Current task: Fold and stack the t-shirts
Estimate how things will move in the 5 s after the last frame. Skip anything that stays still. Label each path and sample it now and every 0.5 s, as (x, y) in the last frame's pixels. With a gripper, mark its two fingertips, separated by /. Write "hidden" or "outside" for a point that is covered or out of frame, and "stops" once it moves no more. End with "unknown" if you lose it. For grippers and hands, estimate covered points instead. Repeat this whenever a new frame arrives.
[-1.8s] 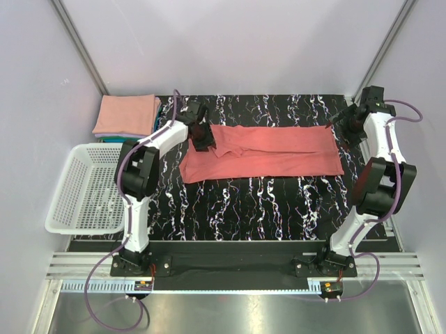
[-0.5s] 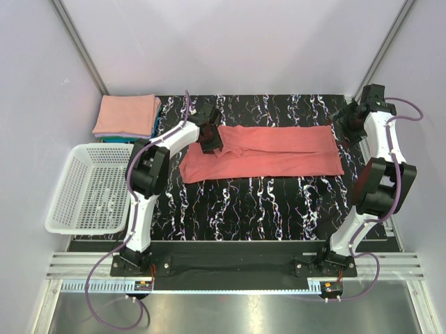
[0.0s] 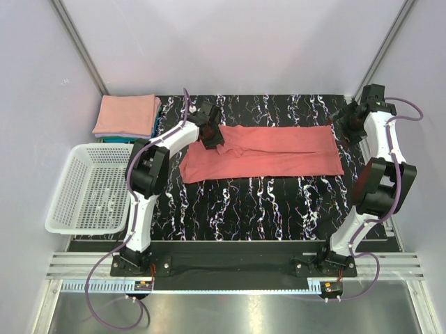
coral red t-shirt: (261, 152) (261, 152) (261, 152) (261, 152) (261, 151) (259, 150) (258, 149) (256, 148) (253, 146) stops
robot's left gripper: (216, 147)/(222, 145) (228, 132)/(234, 129) (226, 137)/(233, 135) (199, 160)/(208, 158) (188, 169)/(196, 167) (180, 138)/(189, 137) (190, 146)/(199, 143) (190, 133)/(197, 130) (192, 122)/(200, 117) (200, 135)/(208, 130) (197, 130)/(205, 125)
robot's right gripper: (328, 126)/(338, 142) (326, 128)/(337, 144) (326, 148)/(326, 148) (328, 161)/(328, 161) (329, 164)/(329, 164) (326, 175)/(329, 179) (329, 144)/(334, 150) (324, 150)/(329, 156) (320, 148)/(328, 156) (294, 160)/(298, 163) (291, 175)/(295, 178)

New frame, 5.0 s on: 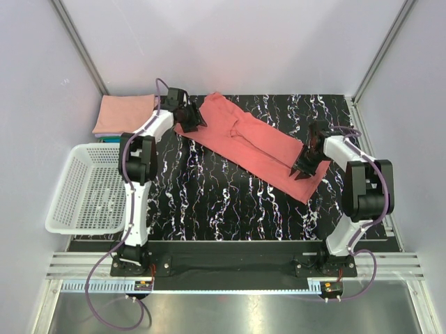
robot's left gripper: (197, 130)/(205, 125) (197, 132)/(206, 128) (196, 131)/(205, 128) (182, 121)/(193, 117) (210, 164)/(223, 166) (280, 187)/(291, 195) (297, 203)/(307, 214) (301, 210)/(310, 222) (297, 208)/(308, 218) (296, 207)/(306, 217) (294, 204)/(305, 214)
robot's right gripper: (291, 175)/(295, 178) (295, 191)/(298, 193) (299, 193)/(302, 195) (298, 200)/(302, 203) (302, 175)/(311, 181) (329, 157)/(339, 165) (333, 158)/(344, 166) (329, 159)/(338, 166) (330, 162)/(334, 164) (328, 161)/(336, 167) (327, 162)/(338, 170)

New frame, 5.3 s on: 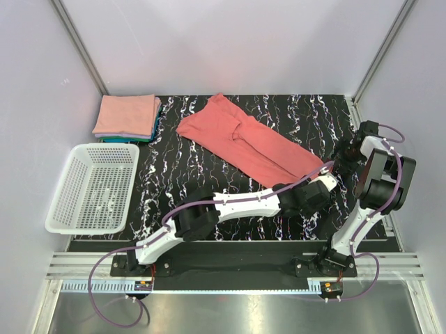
coral red t-shirt: (254, 149) (254, 149) (254, 149) (254, 149) (256, 150) (257, 151) (255, 150) (248, 145) (243, 141) (242, 139) (241, 138)
robot's left gripper: (299, 195)/(310, 206) (299, 203)/(308, 213) (299, 204)/(309, 214) (300, 204)/(309, 215) (303, 208)/(307, 211) (305, 209)/(305, 209) (290, 198)/(290, 198) (269, 175)/(269, 175) (240, 156)/(240, 156) (229, 156)/(229, 156) (225, 155)/(225, 155)
robot's right gripper: (326, 164)/(338, 172) (326, 165)/(337, 174) (328, 163)/(340, 171) (329, 164)/(338, 170) (332, 167)/(333, 168) (335, 169)/(335, 169) (337, 168)/(337, 168) (311, 135)/(311, 135) (279, 119)/(279, 119) (265, 118)/(265, 118) (258, 112)/(258, 112)

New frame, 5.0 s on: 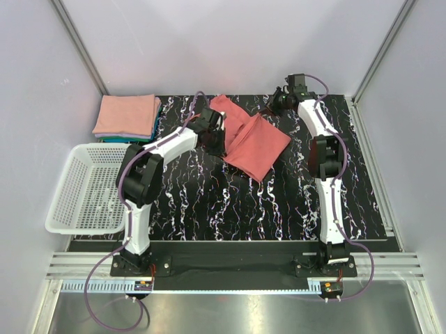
coral red t-shirt: (241, 138) (240, 137) (240, 137) (240, 138) (239, 141) (235, 156) (236, 159) stops
robot's left gripper: (225, 156)/(225, 156) (222, 152)/(222, 152) (210, 151)/(217, 150) (218, 152)/(225, 152) (207, 142)/(215, 140) (177, 155)/(186, 153) (195, 179)/(204, 178) (197, 190)/(205, 188) (193, 177)/(202, 176) (196, 161)/(205, 159) (202, 159)/(209, 158)
robot's right gripper: (259, 112)/(259, 112) (256, 110)/(256, 110) (254, 106)/(258, 111) (272, 115)/(274, 117) (278, 139)/(281, 141) (261, 189)/(265, 191) (259, 168)/(268, 170) (261, 186)/(263, 186) (261, 176)/(269, 177) (263, 167)/(268, 168) (265, 164)/(265, 164)

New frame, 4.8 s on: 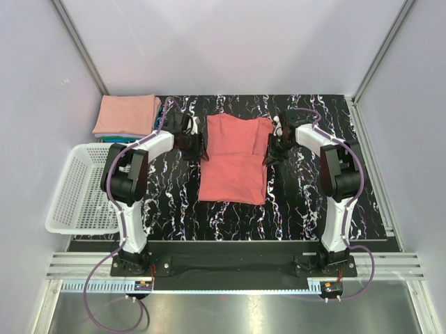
robot's left gripper: (200, 160)/(208, 159) (208, 159)/(208, 159) (210, 152)/(211, 152) (199, 148)/(205, 147) (204, 182)/(210, 182) (202, 182)/(209, 181) (199, 185)/(206, 184) (193, 187)/(201, 186) (195, 195)/(205, 194) (199, 199)/(208, 197) (201, 199)/(203, 198)
robot's right gripper: (264, 164)/(266, 165) (265, 163)/(265, 163) (267, 160)/(270, 161) (261, 161)/(264, 162) (262, 191)/(265, 192) (256, 179)/(257, 179) (260, 193)/(261, 194) (260, 180)/(260, 180) (265, 180)/(276, 185) (264, 196)/(274, 201) (267, 200)/(268, 201)

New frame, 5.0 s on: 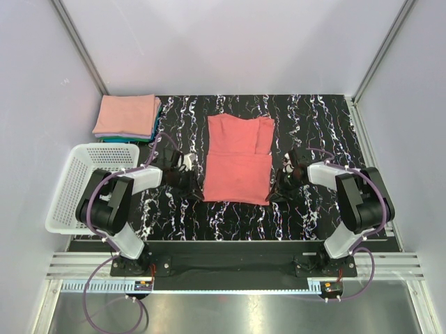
coral red t-shirt: (239, 159) (240, 160) (240, 160) (240, 160) (240, 160) (240, 160) (240, 160) (240, 161) (242, 158) (243, 150) (246, 143)
robot's left gripper: (201, 199)/(204, 198) (195, 199)/(203, 197) (199, 198)/(207, 196) (201, 199)/(206, 198) (204, 201)/(204, 201) (204, 201)/(204, 201) (204, 201)/(204, 201) (200, 193)/(200, 193) (201, 175)/(201, 175) (210, 136)/(210, 136) (217, 115)/(217, 115)
robot's right gripper: (267, 200)/(268, 201) (265, 202)/(272, 205) (265, 205)/(270, 208) (268, 207)/(268, 207) (268, 207)/(271, 209) (264, 205)/(270, 208) (269, 205)/(269, 205) (272, 203)/(272, 203) (274, 187)/(274, 187) (274, 149)/(274, 149) (280, 128)/(280, 128)

